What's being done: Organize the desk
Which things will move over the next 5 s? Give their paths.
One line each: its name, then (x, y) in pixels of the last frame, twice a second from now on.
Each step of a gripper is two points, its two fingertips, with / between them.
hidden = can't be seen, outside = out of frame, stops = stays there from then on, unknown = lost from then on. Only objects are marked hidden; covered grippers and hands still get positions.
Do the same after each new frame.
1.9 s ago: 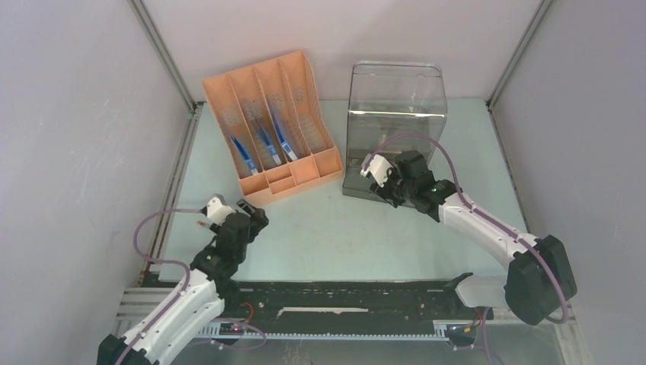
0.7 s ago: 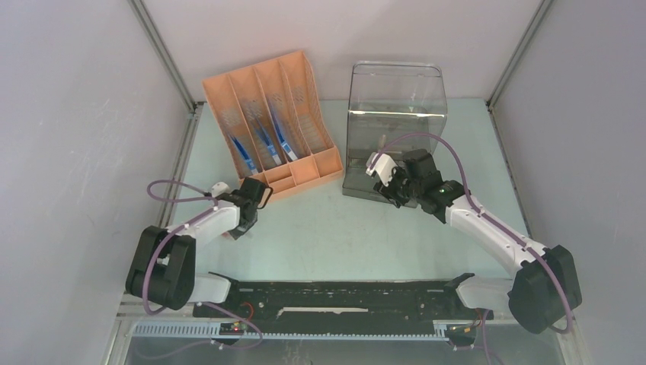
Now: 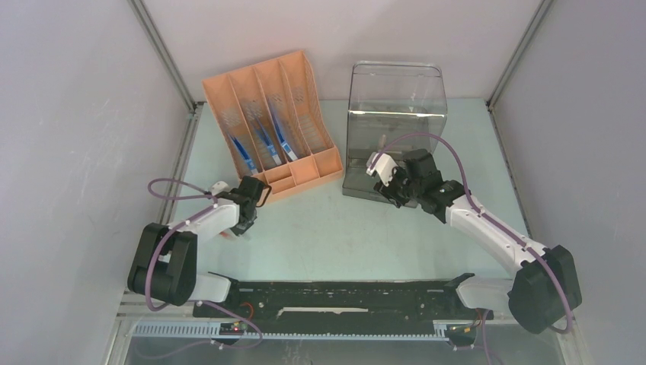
green-capped pen: (238, 226) hidden (260, 193) (292, 192) (320, 185) (339, 182) (355, 182) (362, 184) (364, 185) (365, 188) (372, 190)
robot's left gripper: (238, 229)/(239, 228) (236, 224)/(236, 223) (253, 207)/(254, 207) (294, 202)/(294, 202) (322, 201)/(322, 201) (342, 196)/(342, 196) (358, 195)/(358, 195) (365, 197)/(366, 197) (366, 198)/(367, 199) (355, 198)/(370, 209) (334, 201)/(352, 215)
robot's right gripper: (385, 194)/(391, 182) (382, 196)/(389, 184) (377, 201)/(383, 188) (372, 200)/(377, 186) (366, 205)/(370, 189) (363, 202)/(367, 187) (359, 195)/(365, 183) (357, 193)/(363, 184) (359, 187)/(359, 187) (361, 187)/(361, 187) (367, 189)/(367, 189)

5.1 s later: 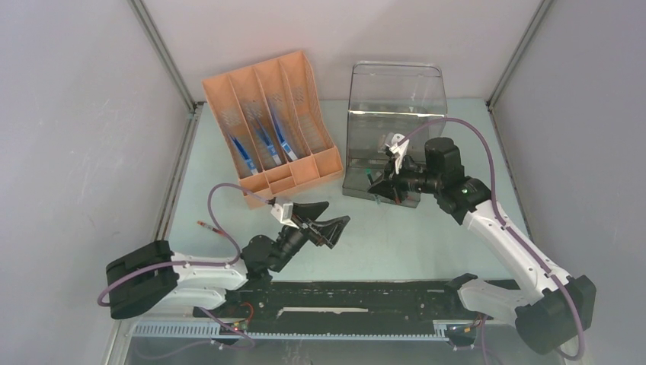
green-capped pen: (374, 190) (388, 183) hidden (388, 185) (382, 186) stops
robot's left gripper: (329, 202)/(348, 216) (310, 205)/(332, 215) (290, 210)/(313, 216) (285, 211)/(308, 215) (274, 215)/(298, 215) (258, 218)/(284, 214) (235, 223)/(260, 210) (219, 240)/(235, 218) (218, 240)/(229, 225) (222, 241)/(230, 230) (228, 231)/(229, 230)
robot's right gripper: (370, 187)/(370, 187) (386, 175)/(386, 175) (396, 174)/(396, 174) (396, 179)/(401, 173) (390, 187)/(398, 177) (384, 192)/(390, 181) stops

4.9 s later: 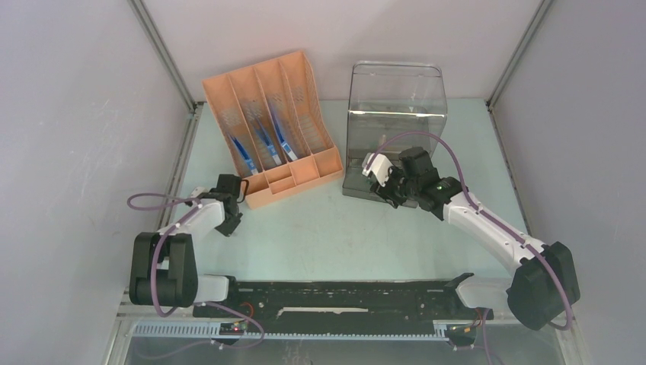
red pen with orange cap: hidden hidden (235, 196) (281, 192) (317, 194) (333, 188) (350, 184) (363, 183) (370, 184) (372, 184) (375, 186)
robot's left gripper: (228, 231)/(229, 230) (232, 225)/(232, 225) (245, 208)/(245, 208) (284, 203)/(284, 203) (316, 209)/(316, 210) (335, 202)/(336, 202) (352, 200)/(352, 200) (364, 201)/(364, 201) (372, 202)/(372, 203) (375, 201)/(376, 201) (354, 203)/(377, 220)
robot's right gripper: (380, 196)/(386, 183) (380, 196)/(386, 183) (380, 197)/(386, 184) (379, 200)/(385, 187) (376, 201)/(381, 188) (377, 189)/(383, 174) (373, 202)/(376, 183) (369, 202)/(372, 184) (366, 201)/(370, 184) (367, 190)/(368, 189) (371, 192)/(371, 192)

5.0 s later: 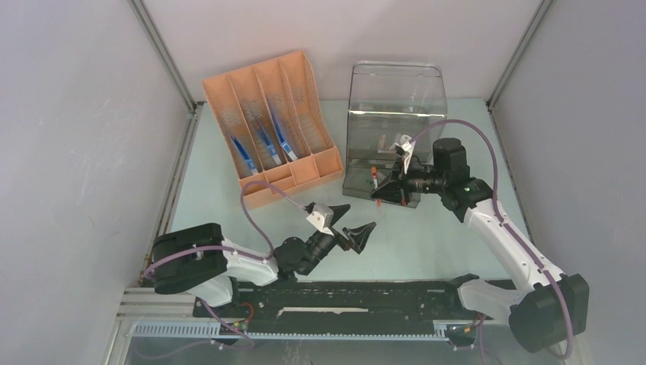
red pen with orange cap: (376, 187) (391, 180) hidden hidden hidden hidden hidden hidden hidden hidden hidden
smoky transparent drawer: (384, 175) (384, 175) (384, 175) (384, 175) (384, 175) (384, 175) (384, 170) (386, 157) (387, 152) stops
robot's left gripper: (352, 205)/(375, 222) (322, 216)/(347, 228) (315, 219)/(339, 228) (313, 220)/(337, 228) (313, 220)/(336, 227) (312, 220)/(336, 228) (311, 221)/(334, 228) (309, 222)/(332, 229) (306, 222)/(330, 229) (292, 215)/(316, 218) (279, 199)/(304, 198)
robot's right gripper: (371, 192)/(371, 192) (388, 181)/(388, 181) (388, 172)/(388, 172) (387, 179)/(397, 165) (371, 201)/(376, 186) (366, 223)/(366, 210) (377, 208)/(377, 208) (384, 185)/(391, 172) (383, 186)/(390, 171) (380, 184)/(389, 169) (383, 181)/(390, 164)

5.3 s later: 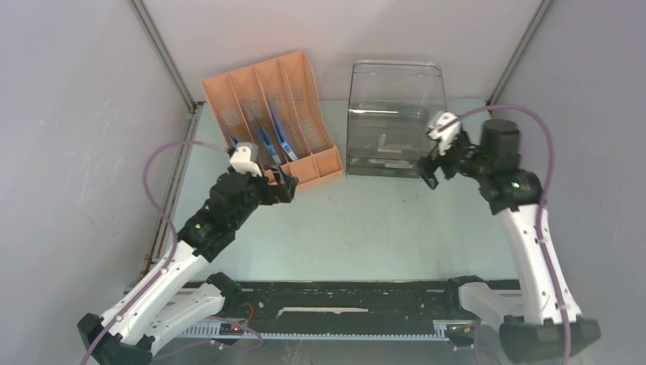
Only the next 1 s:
robot's left gripper: (269, 178)/(296, 178) (237, 145)/(269, 147) (204, 134)/(240, 135)
robot's right gripper: (414, 167)/(434, 141) (469, 128)/(498, 121) (473, 121)/(508, 115)

